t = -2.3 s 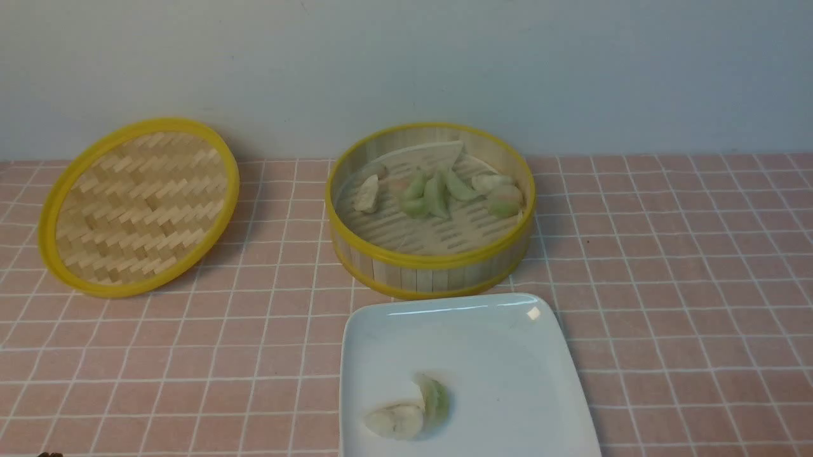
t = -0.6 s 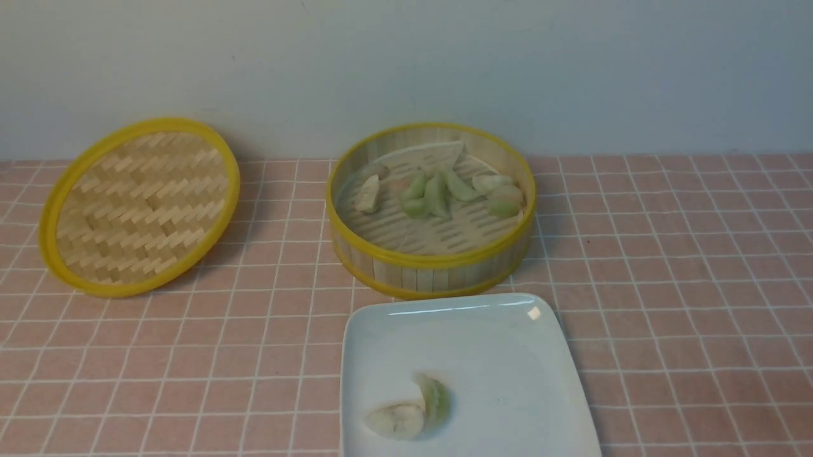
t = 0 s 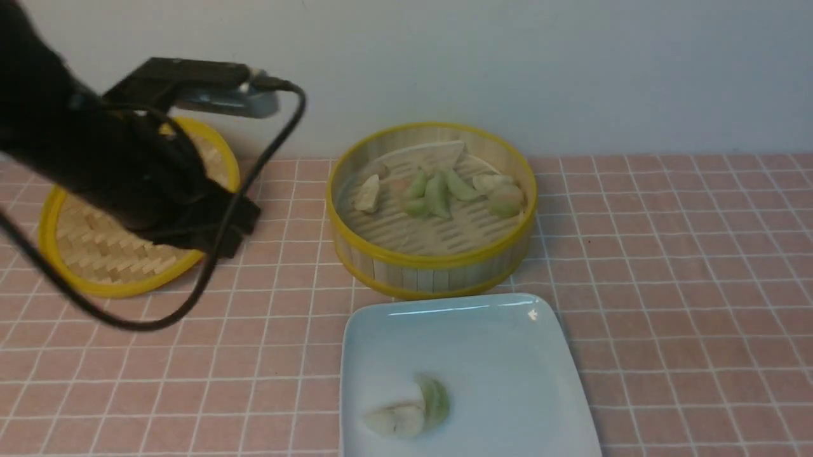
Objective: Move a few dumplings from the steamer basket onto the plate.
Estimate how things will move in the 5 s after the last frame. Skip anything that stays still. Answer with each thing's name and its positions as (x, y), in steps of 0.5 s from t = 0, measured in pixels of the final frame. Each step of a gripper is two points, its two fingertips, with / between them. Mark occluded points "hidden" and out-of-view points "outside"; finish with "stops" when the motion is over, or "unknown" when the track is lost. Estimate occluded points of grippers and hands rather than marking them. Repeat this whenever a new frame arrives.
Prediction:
white dumpling: (367, 194) (367, 196) (367, 197) (369, 181) (381, 149) (414, 304) (388, 338) (393, 343) stops
robot's left gripper: (229, 247)/(229, 247) (353, 169)/(355, 170) (354, 178)/(380, 193) (369, 194)/(382, 200) (385, 125)/(400, 129) (418, 325)/(434, 335) (422, 315)/(458, 341) (288, 227)/(288, 227) (202, 272)/(202, 272) (201, 273)/(201, 273) (191, 298)/(191, 298)
robot's right gripper: outside outside outside outside outside outside (805, 247)/(806, 247) (608, 145)/(609, 145) (468, 182)/(494, 170) (469, 202)/(499, 185) (467, 192)/(494, 182)

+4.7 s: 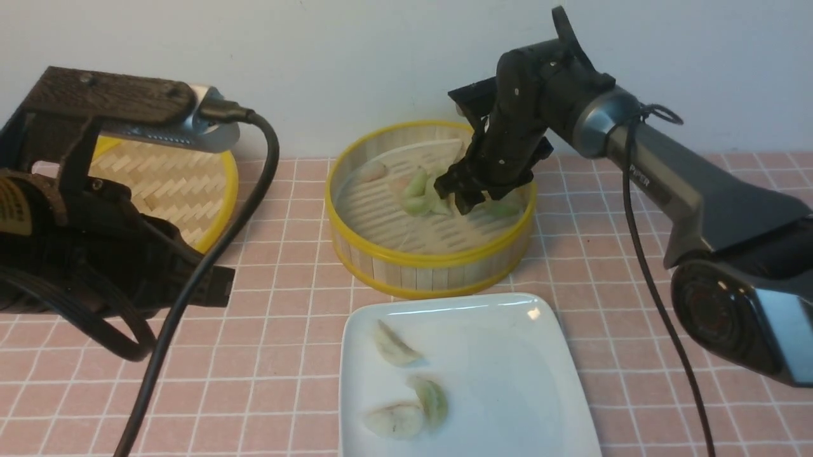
green dumpling: (504, 203) (506, 203) (507, 206) hidden (498, 207) (503, 207) (507, 209) (507, 212) (502, 205) (490, 183) (486, 202)
robot's left gripper: (201, 274)/(201, 274) (191, 296)/(191, 296) (191, 298)/(191, 298) (191, 298)/(191, 298) (189, 297)/(189, 297) (179, 310)/(179, 310) (179, 311)/(179, 311) (161, 313)/(161, 313) stops
robot's right gripper: (463, 206)/(489, 195) (482, 193)/(507, 180) (490, 214)/(513, 200) (464, 194)/(464, 194) (473, 193)/(488, 184) (483, 203)/(489, 200) (479, 165)/(479, 165) (485, 220)/(516, 206) (500, 216)/(513, 211) (485, 179)/(491, 177) (477, 152)/(484, 150)

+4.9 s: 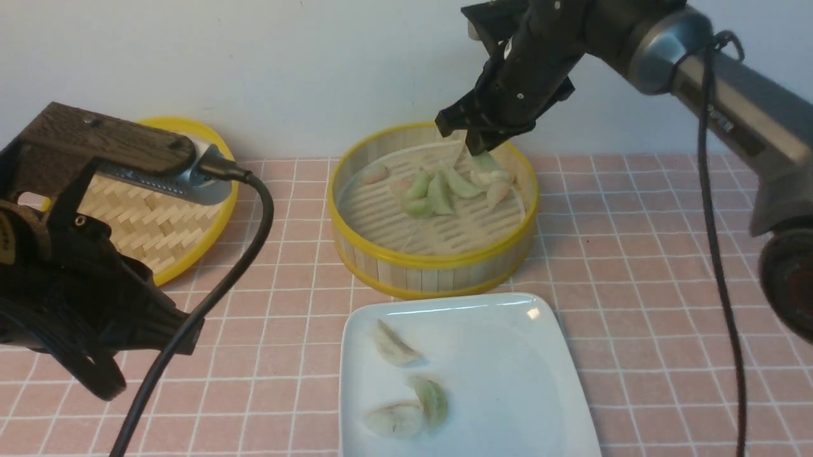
green dumpling: (484, 163) (493, 358) (506, 366) stops
robot's left gripper: (161, 314)/(161, 314) (161, 313)/(161, 313) (161, 313)/(161, 313) (191, 280)/(191, 280) (211, 213)/(211, 213) outside outside outside (45, 450)/(45, 450) outside outside
robot's right gripper: (475, 144)/(481, 142) (485, 332)/(492, 329) (474, 333)/(511, 316) (798, 177)/(798, 177) outside outside outside outside outside outside outside

